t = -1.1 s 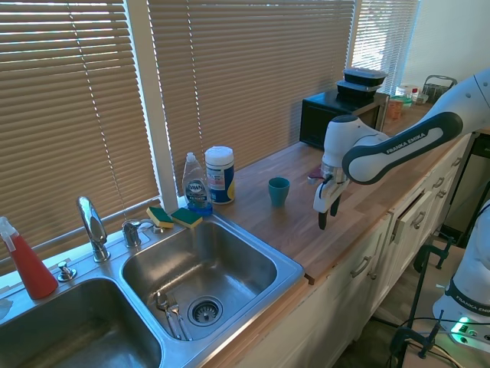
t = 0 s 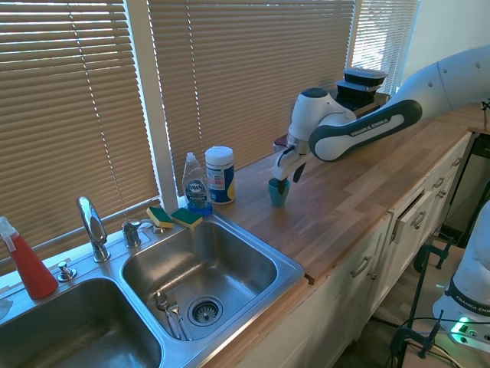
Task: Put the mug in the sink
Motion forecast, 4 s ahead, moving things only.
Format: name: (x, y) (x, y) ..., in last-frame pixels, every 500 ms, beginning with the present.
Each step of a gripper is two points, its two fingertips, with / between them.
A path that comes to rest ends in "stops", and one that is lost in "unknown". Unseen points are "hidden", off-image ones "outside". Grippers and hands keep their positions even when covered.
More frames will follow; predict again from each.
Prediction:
teal mug: (279, 192) (279, 192) (278, 192) (277, 193) (276, 194) (271, 191) (249, 201) (223, 234) (214, 268)
gripper: (291, 183)/(277, 194) (273, 188)/(258, 198) (272, 196)/(256, 206) (270, 200)/(260, 206) (268, 202)/(264, 204) (263, 201)/(263, 201) (243, 202)/(243, 202) (209, 249)/(209, 250) (202, 279)/(202, 279)

